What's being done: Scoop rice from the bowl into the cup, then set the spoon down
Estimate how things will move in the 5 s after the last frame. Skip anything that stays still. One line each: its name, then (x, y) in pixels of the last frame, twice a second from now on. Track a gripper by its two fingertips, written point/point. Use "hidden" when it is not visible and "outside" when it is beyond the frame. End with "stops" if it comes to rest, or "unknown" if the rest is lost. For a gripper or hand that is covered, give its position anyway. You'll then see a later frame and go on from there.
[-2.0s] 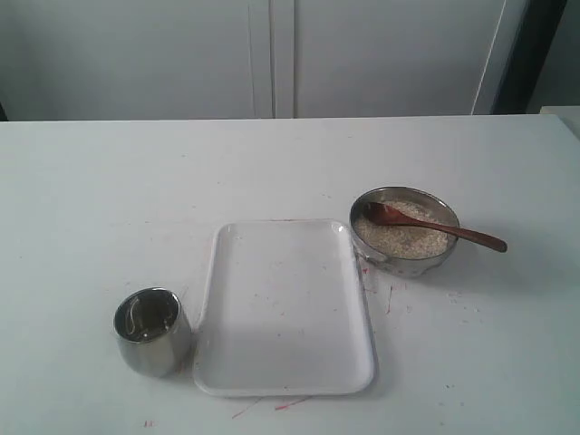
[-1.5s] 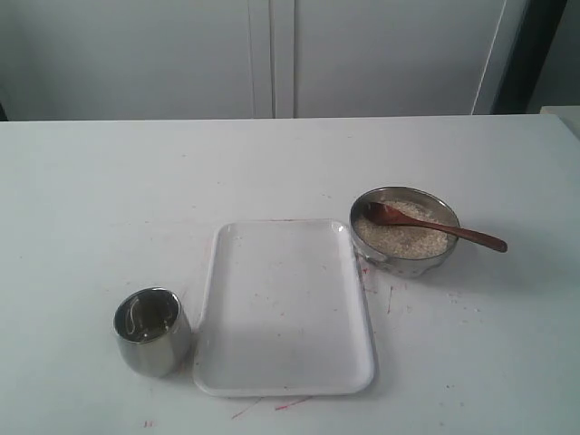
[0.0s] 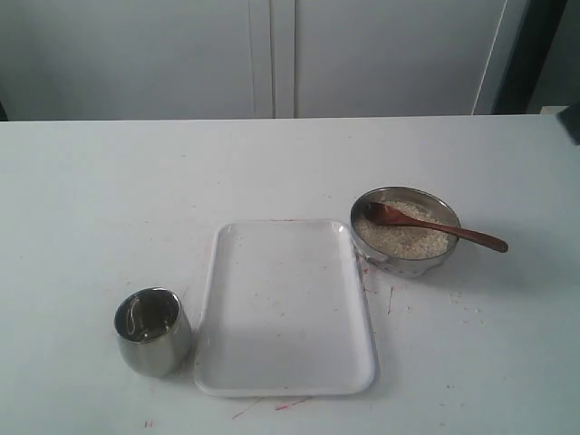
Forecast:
brown wooden spoon: (430, 226) (430, 226) (430, 226) (430, 226) (430, 226) (430, 226) (430, 226) (430, 226) (453, 190) (512, 174) (536, 135)
robot's right gripper: outside (538, 174)/(539, 174) (529, 227)/(529, 227) (517, 241)/(535, 199) (502, 263)/(512, 219) (483, 272)/(494, 231) (470, 269)/(480, 235) (467, 269)/(474, 241) (476, 247)/(482, 235) (546, 230)/(563, 222) outside

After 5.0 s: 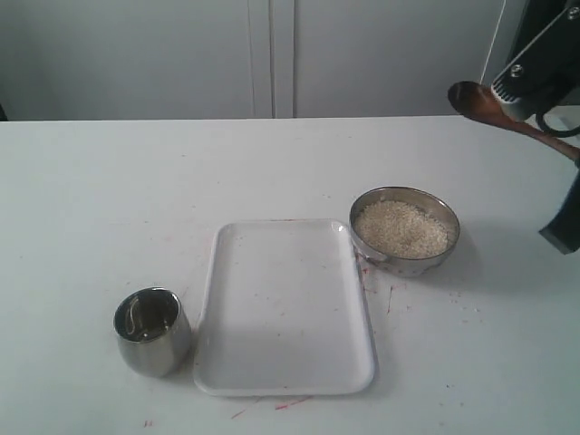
brown wooden spoon: (536, 135) (492, 205) (452, 226) (427, 227) (426, 227) (426, 230) (423, 234) (428, 230) (433, 229) (435, 233) (436, 238)
robot's right gripper: outside outside (524, 242)/(528, 225) (492, 233)/(495, 217) (501, 226)/(504, 210) (507, 241)/(511, 224) (469, 265)/(476, 250) (465, 266)/(475, 253) (475, 263)/(487, 251) (469, 265)/(480, 254) (470, 281)/(482, 270)

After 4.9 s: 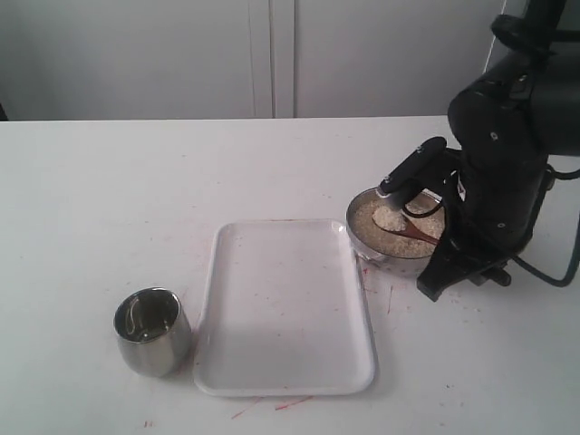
brown wooden spoon: (437, 243) (433, 218) (432, 213) (368, 247) (298, 250) (237, 298) (218, 310) (208, 316) (206, 314) (203, 306) (203, 303)
robot's right gripper: (472, 281)/(484, 270) (468, 257)/(481, 246) (470, 253)/(484, 240) (415, 289)/(427, 272) (340, 272)/(353, 254) (283, 337)/(294, 316) (254, 347)/(264, 326) (268, 333)/(275, 312) (271, 323)/(276, 302) (267, 314)/(271, 293) (268, 308)/(270, 287)

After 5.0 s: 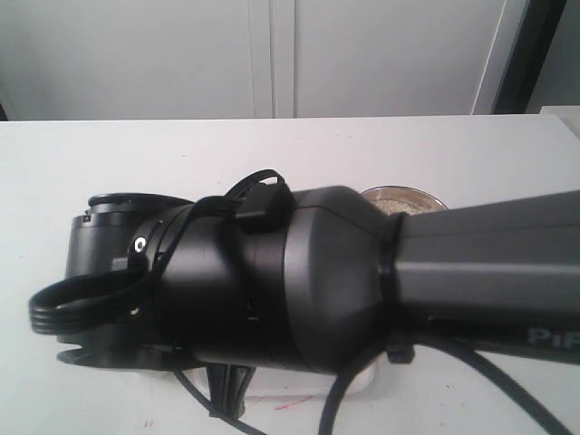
brown wooden spoon: (203, 303) (203, 298) (204, 293) (204, 288) (204, 283) (204, 275) (204, 268) (202, 265) (201, 262) (199, 257) (196, 258)
robot's right gripper: (268, 308)/(270, 287) (269, 302)/(270, 281) (270, 287)/(269, 266) (270, 275)/(268, 255) (271, 263)/(267, 243) (271, 246)/(264, 227) (269, 226)/(261, 208) (257, 222)/(247, 204) (251, 220)/(241, 202) (249, 207)/(237, 190) (241, 209)/(229, 192)

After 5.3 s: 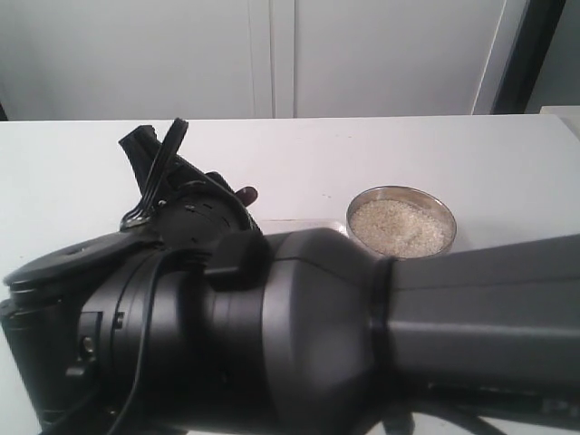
brown wooden spoon: (194, 258) (196, 240) (231, 201) (284, 201) (301, 249) (289, 278) (281, 284) (281, 290) (281, 294) stops
robot's right gripper: (239, 214)/(227, 197) (237, 214)/(229, 194) (259, 173)/(265, 150) (296, 212)/(318, 203) (348, 331)/(371, 326) (309, 284)/(328, 282) (283, 333)/(299, 330) (288, 331)/(304, 329) (283, 332)/(299, 330) (285, 341)/(302, 338) (274, 336)/(312, 327)

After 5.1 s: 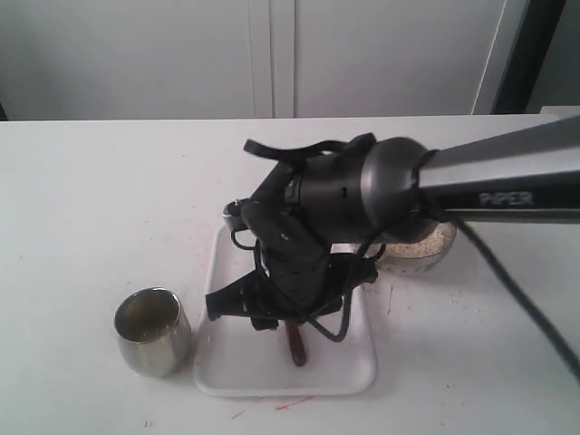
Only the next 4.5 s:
robot's right gripper: (270, 323)/(309, 313) (329, 318)/(364, 301) (505, 414)/(520, 406) (548, 413)/(549, 413) (478, 248)/(479, 247) (571, 170)/(571, 170) outside outside outside outside

